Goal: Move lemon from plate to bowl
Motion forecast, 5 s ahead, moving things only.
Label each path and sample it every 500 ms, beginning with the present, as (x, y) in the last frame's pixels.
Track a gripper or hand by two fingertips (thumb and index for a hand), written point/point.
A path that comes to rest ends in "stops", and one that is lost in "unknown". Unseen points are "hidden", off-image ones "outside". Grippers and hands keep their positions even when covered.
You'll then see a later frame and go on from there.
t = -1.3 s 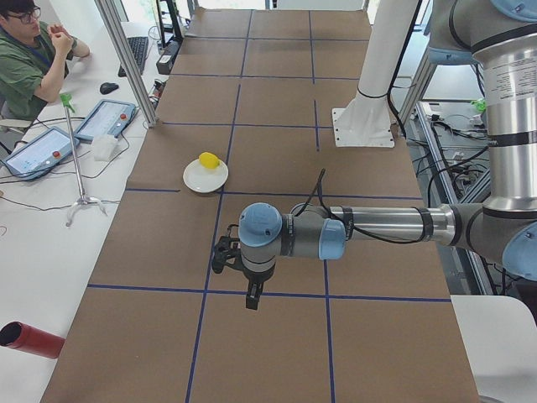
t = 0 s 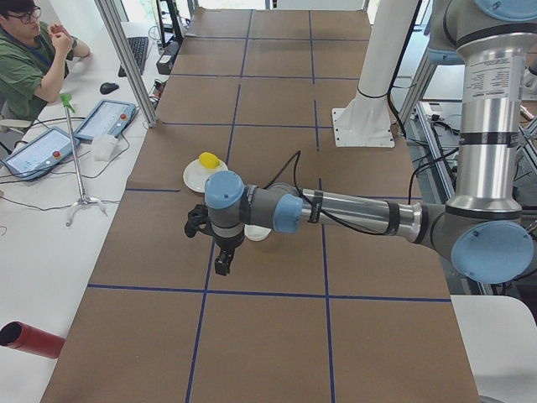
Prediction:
yellow lemon: (209, 160) hidden hidden (209, 160) (209, 160) (209, 160) (203, 161) (194, 163) (207, 181) (228, 204) (239, 213)
black robot gripper: (222, 274)/(227, 260) (203, 216)/(207, 204) (198, 184)/(202, 174) (196, 162)/(200, 153) (201, 164)/(204, 155) (205, 167)/(208, 158) (201, 169)/(203, 160) (192, 170)/(194, 162) (205, 190)/(208, 180) (225, 214)/(229, 204) (236, 223)/(240, 212)

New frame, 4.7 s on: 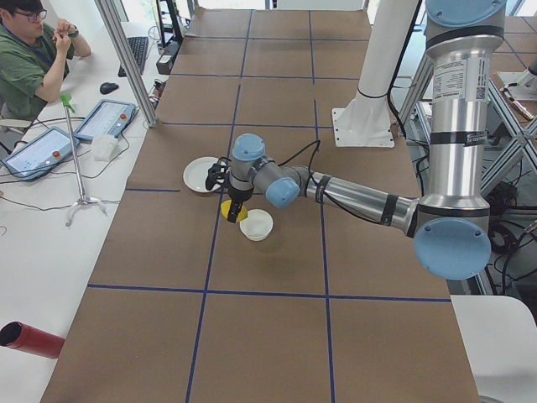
yellow lemon: (234, 211) (242, 214) (249, 218) (257, 221) (258, 222) (258, 222) hidden hidden hidden hidden hidden
black robot gripper: (232, 222)/(235, 211) (239, 224)/(242, 213) (246, 227)/(248, 216) (253, 229)/(255, 218) (243, 253)/(246, 241) (235, 282)/(239, 268) (245, 313)/(248, 298) stops
human hand on the right: (57, 29)/(65, 28) (57, 28)/(64, 27) (57, 28)/(63, 26) (56, 28)/(62, 25) (54, 28)/(60, 26) (52, 29)/(57, 26) (49, 29)/(52, 24) stops

